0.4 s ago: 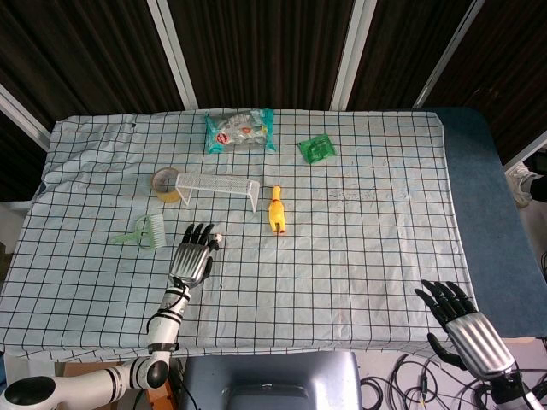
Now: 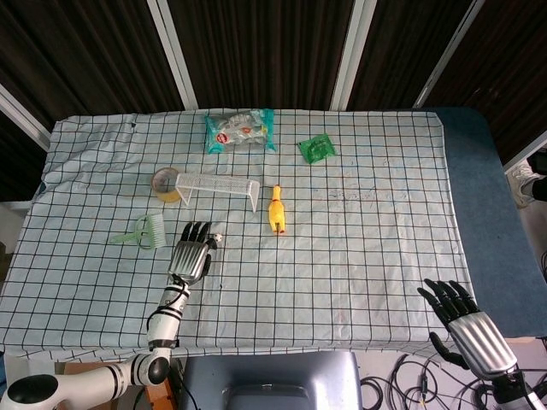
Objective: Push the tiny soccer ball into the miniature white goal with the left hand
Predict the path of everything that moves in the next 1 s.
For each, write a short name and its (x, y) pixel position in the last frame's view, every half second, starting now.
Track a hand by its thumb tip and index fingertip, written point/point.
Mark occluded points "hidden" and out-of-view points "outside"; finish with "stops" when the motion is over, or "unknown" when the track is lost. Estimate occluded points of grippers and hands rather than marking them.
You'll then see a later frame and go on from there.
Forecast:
tiny soccer ball: (218, 237) (237, 199) hidden
left robot hand: (209, 255)/(210, 223) (183, 203)/(184, 176) (138, 257)/(134, 214)

